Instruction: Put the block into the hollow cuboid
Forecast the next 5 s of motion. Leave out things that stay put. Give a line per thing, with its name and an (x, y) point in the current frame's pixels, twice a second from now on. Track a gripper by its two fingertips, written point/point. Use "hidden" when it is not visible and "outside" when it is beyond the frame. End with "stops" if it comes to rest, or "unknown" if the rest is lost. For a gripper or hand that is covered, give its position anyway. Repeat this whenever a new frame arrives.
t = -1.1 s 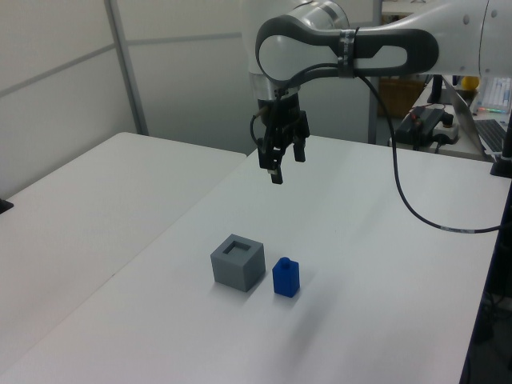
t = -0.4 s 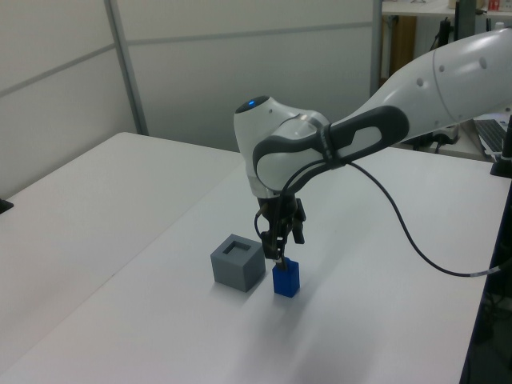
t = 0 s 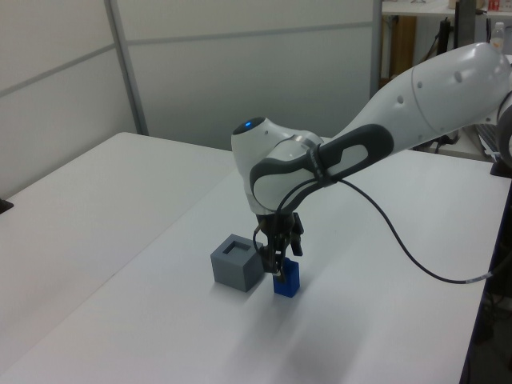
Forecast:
blue block: (286, 277) (286, 277) (281, 246) (254, 224) (232, 227) (233, 232) (236, 236) (243, 239) stops
gripper: (298, 257)/(283, 281) (297, 267)/(286, 284) (291, 238)/(282, 251) (266, 217)/(255, 229) (243, 222)/(232, 233) (245, 226)/(233, 237) (247, 228)/(235, 239) (255, 232)/(243, 243) (261, 203)/(239, 223) (299, 155)/(276, 176) (300, 168)/(278, 190)

